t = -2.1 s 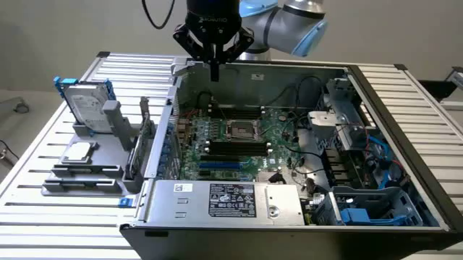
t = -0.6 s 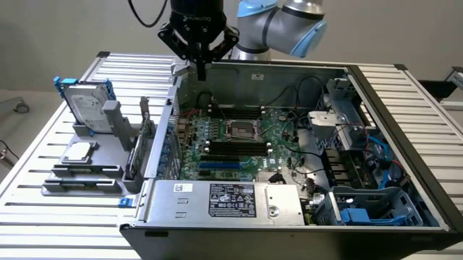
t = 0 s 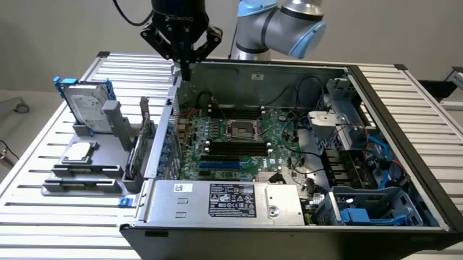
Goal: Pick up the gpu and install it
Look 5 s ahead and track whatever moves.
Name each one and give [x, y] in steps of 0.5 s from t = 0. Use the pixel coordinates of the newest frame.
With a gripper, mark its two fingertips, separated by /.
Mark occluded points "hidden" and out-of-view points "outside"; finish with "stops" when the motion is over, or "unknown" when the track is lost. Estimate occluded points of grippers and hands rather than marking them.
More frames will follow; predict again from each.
gripper: [187, 77]/[187, 77] [175, 78]/[175, 78] [165, 79]/[165, 79] [157, 81]/[156, 81] [152, 82]/[151, 82] [149, 84]/[149, 84] [148, 85]/[148, 85] [144, 87]/[144, 87] [139, 89]/[138, 89] [134, 92]/[133, 92] [130, 94]/[130, 94]

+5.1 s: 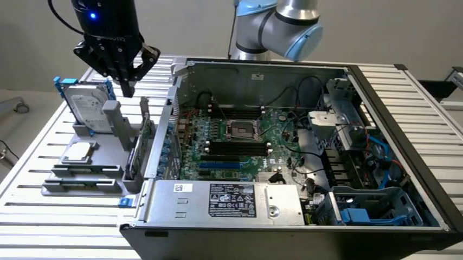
gripper: [130, 94]/[129, 94] [127, 97]/[126, 96] [126, 99]/[125, 98] [126, 99]/[125, 99] [126, 99]/[125, 99] [126, 99]/[125, 99] [131, 99]/[120, 99] [133, 101]/[119, 100] [135, 105]/[120, 104] [136, 108]/[122, 107] [137, 112]/[123, 111]

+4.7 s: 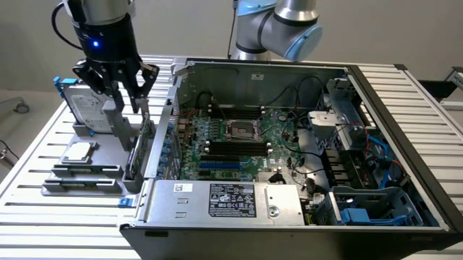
gripper: [136, 110]/[122, 109] [137, 113]/[123, 112] [138, 117]/[125, 116] [140, 120]/[126, 119] [142, 123]/[125, 122] [143, 126]/[126, 125] [144, 130]/[127, 129] [144, 134]/[127, 133] [145, 137]/[128, 136] stops

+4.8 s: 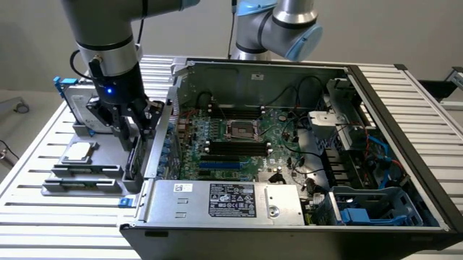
open computer case: [279, 155] [279, 155] [279, 155] [279, 155] [279, 155] [281, 155] [284, 156] [286, 156] stops
gripper: [144, 138]/[128, 137] [143, 137]/[126, 136] [142, 134]/[125, 133] [141, 132]/[124, 131] [140, 129]/[123, 128] [140, 127]/[122, 126] [139, 127]/[122, 125] [139, 127]/[122, 125] [139, 127]/[122, 125] [136, 126]/[118, 125] [135, 127]/[118, 125]

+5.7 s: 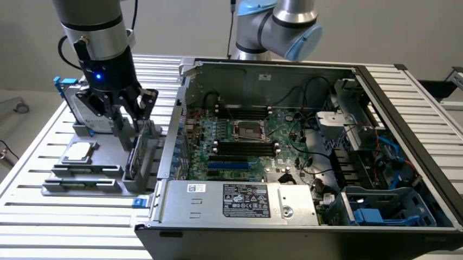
gripper: [139, 129]/[121, 128] [141, 132]/[124, 131] [142, 135]/[125, 134] [143, 138]/[127, 137] [144, 141]/[128, 140] [145, 141]/[128, 141] [145, 141]/[129, 140] [146, 141]/[129, 140] [146, 141]/[130, 141] [146, 142]/[131, 141] [143, 142]/[134, 142]

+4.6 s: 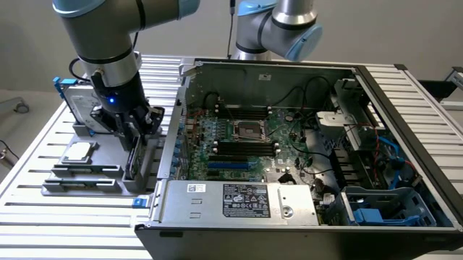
graphics card: [139, 145] [139, 146] [139, 146] [139, 145] [137, 143] [135, 138] [132, 131] [129, 123] [129, 116] [133, 110] [143, 103]
gripper: [146, 142]/[131, 141] [143, 142]/[135, 142] [143, 142]/[135, 142] [142, 141]/[134, 141] [141, 136]/[133, 136] [139, 130]/[130, 129] [136, 122]/[128, 122] [133, 114]/[124, 113] [132, 105]/[123, 104] [137, 97]/[128, 96] [148, 89]/[138, 89]

